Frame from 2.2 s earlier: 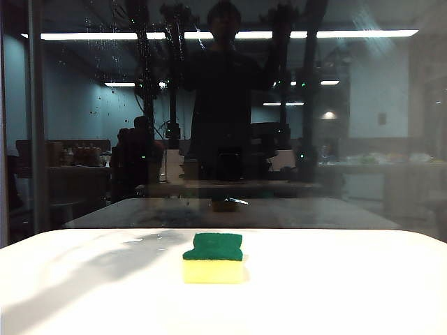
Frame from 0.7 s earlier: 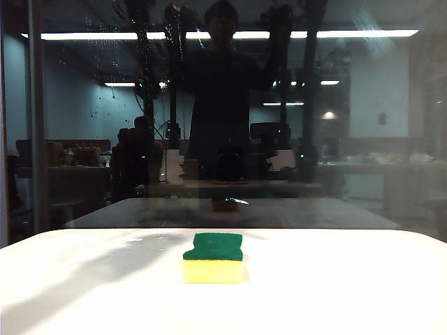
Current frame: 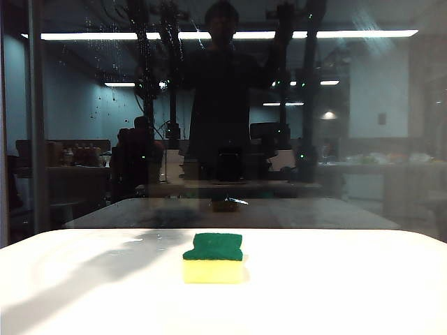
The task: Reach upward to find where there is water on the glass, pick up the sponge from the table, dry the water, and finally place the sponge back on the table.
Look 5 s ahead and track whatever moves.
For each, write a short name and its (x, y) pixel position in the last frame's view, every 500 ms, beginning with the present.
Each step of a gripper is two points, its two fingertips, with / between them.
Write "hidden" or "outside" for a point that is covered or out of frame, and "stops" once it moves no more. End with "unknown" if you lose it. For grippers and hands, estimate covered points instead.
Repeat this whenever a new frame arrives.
robot's left gripper: outside outside outside outside outside (24, 9)/outside (62, 99)/(89, 64) (134, 178)/(164, 154) (159, 229)/(190, 210) (181, 250)/(212, 231) (196, 258)/(229, 243)

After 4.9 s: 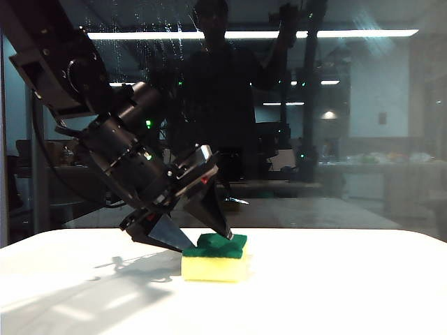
green and yellow sponge: (214, 258) (214, 258) (215, 256) (230, 227) (241, 129) hidden hidden hidden hidden hidden hidden
robot's left gripper: (197, 254)/(230, 238) (192, 265)/(226, 251) (208, 256)/(210, 255) (223, 229)/(225, 228) (238, 125)/(240, 123) outside outside outside outside outside outside

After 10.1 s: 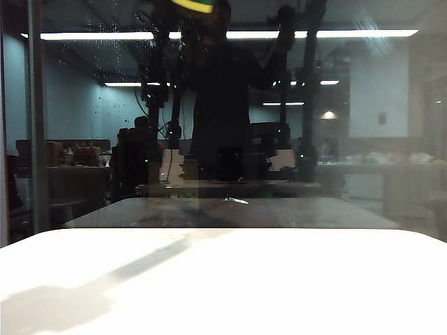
green and yellow sponge: (194, 3) (161, 1) hidden hidden hidden hidden hidden (75, 25) (95, 154) (114, 252) (109, 287)
robot's left gripper: outside outside outside outside outside outside outside (68, 3)/(70, 0) (90, 153)/(92, 151) (107, 240)/(109, 238) (85, 284)/(126, 256)

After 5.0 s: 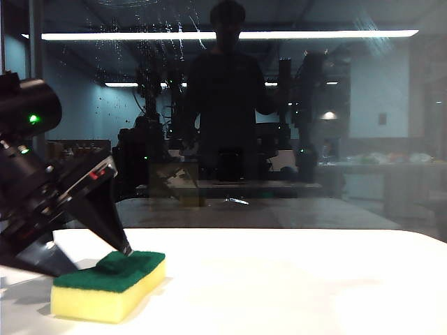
robot's left gripper: (84, 286)/(126, 258) (82, 241)/(122, 223) (65, 113)/(99, 104) (23, 4)/outside outside outside outside outside outside outside outside

